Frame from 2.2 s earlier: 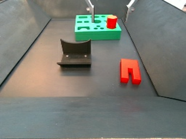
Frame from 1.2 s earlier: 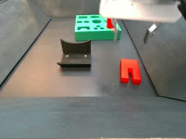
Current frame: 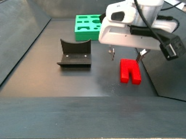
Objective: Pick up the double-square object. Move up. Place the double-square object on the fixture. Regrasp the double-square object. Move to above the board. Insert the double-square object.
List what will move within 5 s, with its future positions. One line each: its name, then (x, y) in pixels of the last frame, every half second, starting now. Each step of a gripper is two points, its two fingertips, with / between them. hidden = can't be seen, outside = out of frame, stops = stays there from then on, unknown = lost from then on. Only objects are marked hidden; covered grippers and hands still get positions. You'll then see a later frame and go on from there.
red double-square block: (130, 71) (131, 71) (131, 71) (132, 70) (132, 70) (133, 68) (134, 64) (137, 56) (140, 46) (142, 34) (143, 23)
gripper: (113, 59)/(135, 62) (116, 62)/(138, 64) (122, 64)/(143, 67) (124, 63)/(137, 65) (127, 63)/(136, 64) (126, 62)/(135, 63) (127, 57)/(137, 58) (129, 49)/(140, 50) (132, 40)/(143, 41) (135, 29)/(147, 31) (132, 17)/(144, 19)

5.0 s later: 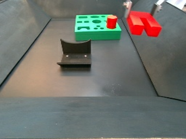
red double-square block: (143, 23) (130, 17) (116, 11) (102, 15) (89, 18) (76, 21) (75, 32) (75, 43) (75, 49) stops
gripper: (132, 17)/(144, 19) (119, 10)/(131, 11) (106, 6)/(118, 7) (95, 8)/(107, 10) (83, 13)/(94, 14) (71, 13)/(82, 13) (70, 23)/(80, 23) (70, 41)/(80, 41) (70, 42)/(80, 42) (64, 41)/(85, 40) (61, 25)/(84, 24)

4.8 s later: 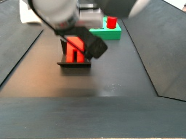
gripper: (62, 33)/(84, 33) (59, 15)/(84, 15) (61, 3)/(85, 2) (61, 5)/(85, 3) (61, 6)/(85, 4) (61, 6)/(87, 4) (61, 5)/(87, 4) (63, 4)/(89, 2) (62, 7)/(88, 4) (65, 26)/(89, 24) (66, 39)/(88, 37)

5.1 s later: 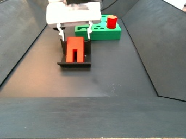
red double-square block: (75, 50) (76, 49) (76, 47) (75, 35) (72, 19) (69, 4) (66, 0) hidden hidden hidden hidden
gripper: (66, 42)/(88, 40) (66, 48)/(87, 46) (72, 47)/(82, 47) (70, 35)/(80, 33) (67, 18)/(78, 16) (63, 0)/outside outside outside outside outside outside

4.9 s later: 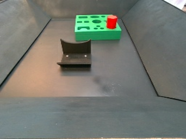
red double-square block: hidden hidden (93, 0) (91, 0) (87, 0) (86, 3) (85, 7) (84, 10) (83, 11) (86, 14) (88, 17)
green board with holes: (98, 27) (98, 27) (98, 27) (98, 27) (98, 27) (98, 27) (98, 27) (98, 27) (98, 27) (101, 27) (103, 28)
red hexagonal peg: (112, 22) (112, 22) (112, 22) (112, 22) (112, 22) (112, 22) (112, 22) (112, 22) (112, 22) (114, 23) (117, 23)
gripper: outside outside outside outside outside outside/(87, 1) (79, 4)/(86, 5) (82, 9)/(89, 10) (80, 9)/(87, 10) (82, 12)/(89, 13) (85, 15)/(91, 16)

